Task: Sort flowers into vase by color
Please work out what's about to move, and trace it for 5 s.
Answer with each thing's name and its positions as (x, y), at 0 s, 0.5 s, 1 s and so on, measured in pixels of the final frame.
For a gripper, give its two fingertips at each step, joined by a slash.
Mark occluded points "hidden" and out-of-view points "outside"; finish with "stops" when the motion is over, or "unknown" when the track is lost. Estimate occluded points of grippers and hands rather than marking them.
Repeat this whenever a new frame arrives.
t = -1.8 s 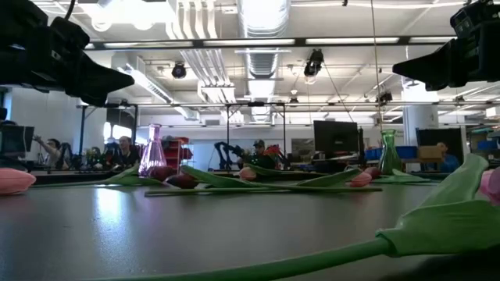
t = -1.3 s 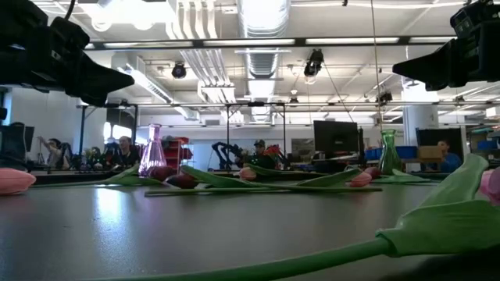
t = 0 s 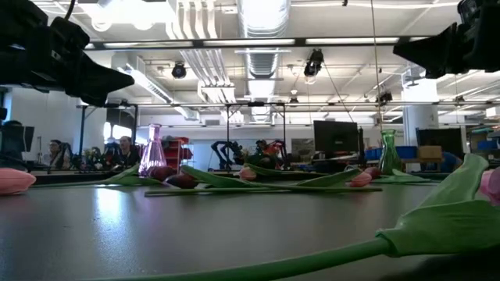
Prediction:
pink tulip: (277, 173) (277, 173) (277, 173) (277, 173) (277, 173) (277, 173) (274, 153) (277, 99) (317, 49) (362, 47) (371, 64)
right gripper: (393, 49)/(394, 52) (355, 69)/(357, 72) (317, 89)/(320, 92) (292, 120)/(294, 121) (273, 157)/(277, 157) (271, 169)/(275, 169) (267, 154)/(269, 155) (272, 98)/(273, 99) (312, 42)/(314, 44) (356, 40)/(359, 41) (356, 63)/(365, 62)

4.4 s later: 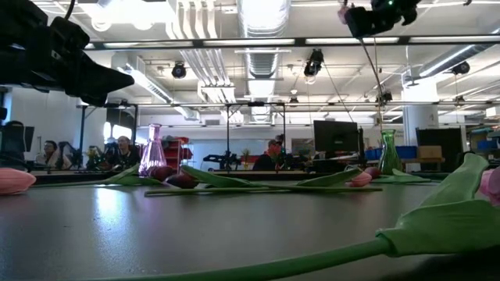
pink tulip: (360, 43) (371, 62) (369, 73) (373, 82) (378, 89) (382, 97) (385, 101) stops
green glass vase: (389, 156) (389, 156) (389, 156) (389, 156) (394, 156) (399, 156) stops
left gripper: (134, 81)/(133, 79) (134, 81)/(133, 79) (134, 81)/(133, 79) (134, 81)/(133, 79) (134, 81)/(133, 79) (134, 81)/(133, 79) (134, 81)/(133, 79) (134, 81)/(133, 79) (134, 81)/(133, 79) (134, 80)/(133, 78) (136, 57)/(134, 55)
right gripper: (355, 34)/(358, 36) (357, 61)/(366, 59) (354, 73)/(364, 71) (357, 84)/(367, 82) (361, 93)/(371, 90) (365, 102)/(376, 99) (366, 108)/(379, 104) (373, 84)/(388, 97) (381, 60)/(394, 87) (390, 35)/(396, 71) (382, 66)/(387, 69)

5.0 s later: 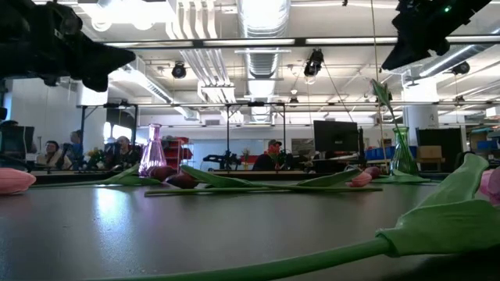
dark red tulip: (125, 179) (125, 179) (125, 179) (125, 179) (125, 179) (125, 180) (126, 179) (140, 157) (175, 77) (171, 42) (171, 41)
left gripper: (136, 57)/(134, 55) (134, 77)/(133, 76) (140, 111)/(141, 108) (134, 139)/(136, 137) (130, 158)/(134, 155) (131, 172)/(134, 170) (133, 181)/(134, 180) (145, 157)/(146, 156) (181, 75)/(183, 72) (174, 35)/(174, 33) (174, 32)/(173, 30)
right gripper: (382, 66)/(387, 69) (370, 55)/(372, 59) (362, 57)/(363, 60) (358, 60)/(360, 63) (356, 49)/(357, 52) (349, 50)/(351, 53) (344, 53)/(346, 56) stops

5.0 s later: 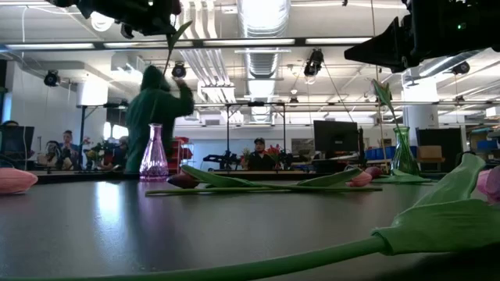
dark red tulip: (171, 41) (175, 56) (168, 73) (162, 91) (156, 95) (162, 95) (170, 96) stops
left gripper: (174, 32)/(173, 30) (180, 38)/(179, 37) (172, 57)/(170, 56) (166, 77)/(164, 76) (155, 56)/(160, 78) (131, 54)/(150, 83) (153, 67)/(151, 72) (151, 67)/(152, 69) (156, 73)/(156, 75) (161, 83)/(160, 85) (162, 89)/(162, 91)
right gripper: (344, 53)/(345, 56) (344, 53)/(345, 56) (344, 53)/(345, 56) (344, 53)/(345, 56) (344, 53)/(345, 56) (344, 53)/(345, 56) (344, 53)/(345, 56) (340, 52)/(342, 55) (318, 51)/(320, 55) (282, 80)/(285, 84) (248, 118)/(257, 121)

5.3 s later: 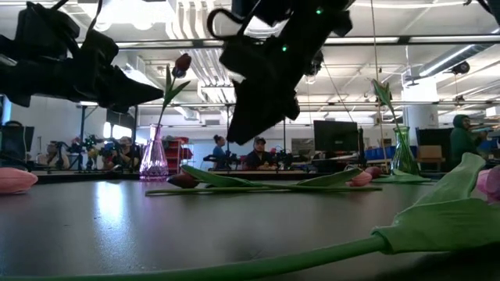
dark red tulip: (246, 183) (246, 183) (246, 183) (246, 183) (248, 183) (233, 142) (218, 100) (205, 43) (191, 12) (185, 8) (177, 11)
pink tulip: (297, 184) (297, 184) (297, 184) (297, 184) (295, 183) (294, 183) (290, 182) (270, 181) stops
left gripper: (163, 93)/(162, 95) (165, 95)/(164, 97) (166, 94)/(165, 96) (166, 99)/(165, 101) (167, 103)/(166, 105) (168, 91)/(167, 94) (169, 79)/(168, 82) (166, 47)/(169, 54) (176, 16)/(184, 27) (189, 8)/(195, 15) (185, 14)/(187, 18)
right gripper: (228, 140)/(240, 144) (235, 179)/(245, 176) (237, 179)/(247, 176) (234, 179)/(250, 176) (241, 187)/(245, 186) (227, 144)/(230, 145) (212, 99)/(216, 102) (196, 38)/(199, 42) (186, 6)/(188, 7) (182, 0)/(185, 0) (197, 1)/(198, 11)

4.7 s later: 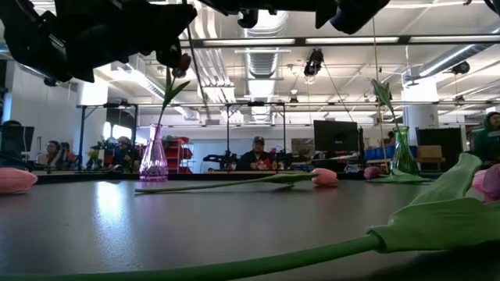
dark red tulip: (185, 8) (172, 12) (159, 17) (146, 22) (149, 38) (152, 53) (154, 70) (155, 83) (148, 90) (141, 94) (134, 94)
left gripper: (194, 9)/(196, 13) (180, 17)/(181, 21) (166, 25)/(166, 28) (152, 34)/(151, 36) (155, 45)/(153, 47) (158, 56)/(157, 58) (160, 72)/(158, 74) (156, 69)/(163, 86) (149, 71)/(158, 93) (140, 71)/(151, 97) (130, 66)/(145, 97)
right gripper: (183, 0)/(186, 0) (207, 2)/(206, 18) (231, 5)/(226, 35) (255, 7)/(245, 53) (247, 29)/(243, 51) (240, 46)/(241, 50) stops

